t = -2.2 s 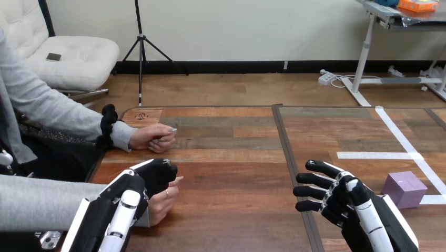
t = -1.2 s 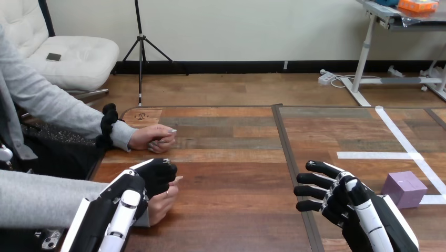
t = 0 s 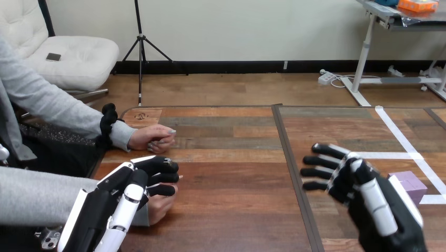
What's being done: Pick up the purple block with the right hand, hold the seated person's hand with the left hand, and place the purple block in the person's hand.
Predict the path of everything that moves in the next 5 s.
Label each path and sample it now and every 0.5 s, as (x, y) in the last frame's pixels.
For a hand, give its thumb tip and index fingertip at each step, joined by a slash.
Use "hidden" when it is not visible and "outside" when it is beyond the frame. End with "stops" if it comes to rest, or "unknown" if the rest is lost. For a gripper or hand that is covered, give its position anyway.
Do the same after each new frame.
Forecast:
left robot hand: (140, 172)/(175, 166) (142, 173)/(177, 169) (135, 173)/(176, 168) (130, 173)/(175, 167) stops
right robot hand: (355, 162)/(313, 148) (366, 145)/(328, 135) (381, 135)/(344, 127) (391, 131)/(358, 125) (399, 128)/(371, 126) (407, 126)/(384, 128) (412, 131)/(395, 133) (419, 133)/(406, 137) (423, 131)/(413, 134) (427, 129)/(420, 131) (433, 132)/(423, 136)

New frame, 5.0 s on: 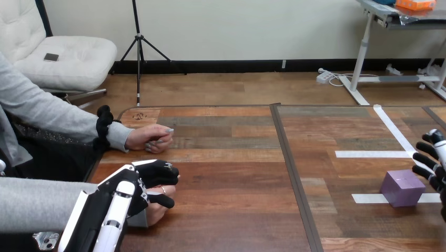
right robot hand: (433, 132)/(423, 136) (437, 130)/(423, 136) (439, 128)/(422, 136) (434, 126)/(420, 135) (428, 129)/(418, 140) (413, 133)/(409, 150) (390, 145)/(400, 146) (379, 153)/(396, 147) (371, 162)/(393, 148) (368, 170)/(394, 148) (367, 175)/(394, 149)

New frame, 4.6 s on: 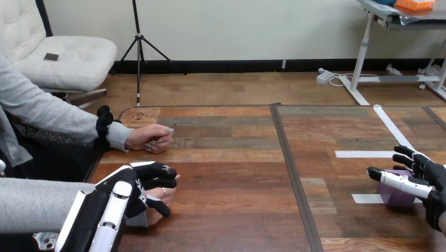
right robot hand: (368, 171)/(394, 148) (366, 176)/(394, 149) (365, 180)/(393, 149) (364, 183)/(393, 150) (364, 183)/(392, 150) (364, 186)/(389, 152) (363, 189)/(386, 153) (368, 192)/(391, 156) (373, 194)/(395, 157) (381, 185)/(404, 155) (387, 180)/(407, 157)

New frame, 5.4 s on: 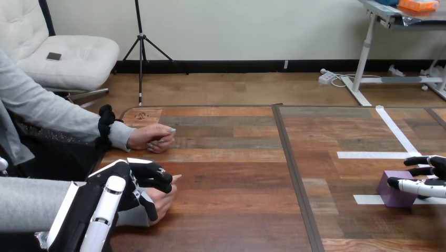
right robot hand: (388, 181)/(405, 162) (387, 181)/(403, 166) (387, 182)/(401, 171) (386, 184)/(402, 169) (386, 185)/(402, 166) (384, 186)/(403, 163) (382, 186)/(404, 160) (380, 187)/(406, 157) (380, 185)/(404, 157) (380, 185)/(403, 157) (378, 190)/(398, 158)

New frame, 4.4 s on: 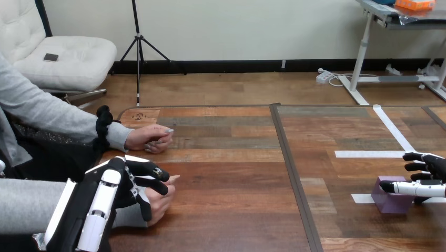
right robot hand: (380, 184)/(403, 157) (378, 189)/(399, 157) (377, 194)/(395, 158) (376, 197)/(391, 159) (375, 197)/(389, 160) (374, 198)/(387, 163) (373, 198)/(385, 168) (372, 199)/(383, 173) stops

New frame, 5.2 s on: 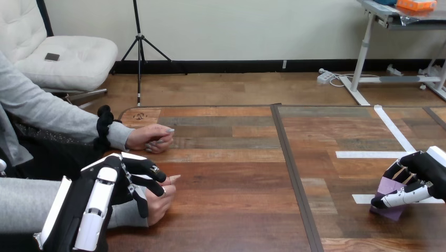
purple block: (390, 198) (390, 198) (391, 198) (388, 199) (387, 196) (388, 187) (385, 178) (377, 173) (369, 170) (363, 168) (359, 168)
left robot hand: (112, 159)/(163, 179) (111, 159)/(162, 179) (111, 159)/(162, 180) (111, 159)/(162, 179) (109, 159)/(158, 179) (108, 156)/(156, 176) (108, 155)/(155, 173) (112, 157)/(156, 174) (117, 162)/(157, 178) (130, 169)/(159, 177) (154, 179)/(164, 171)
right robot hand: (371, 202)/(385, 176) (372, 202)/(386, 176) (373, 202)/(387, 175) (370, 204)/(382, 177) (369, 199)/(383, 174) (370, 189)/(386, 164) (368, 179)/(387, 156) (363, 172)/(383, 151) (358, 168)/(379, 149) (353, 165)/(375, 148) (350, 163)/(371, 149)

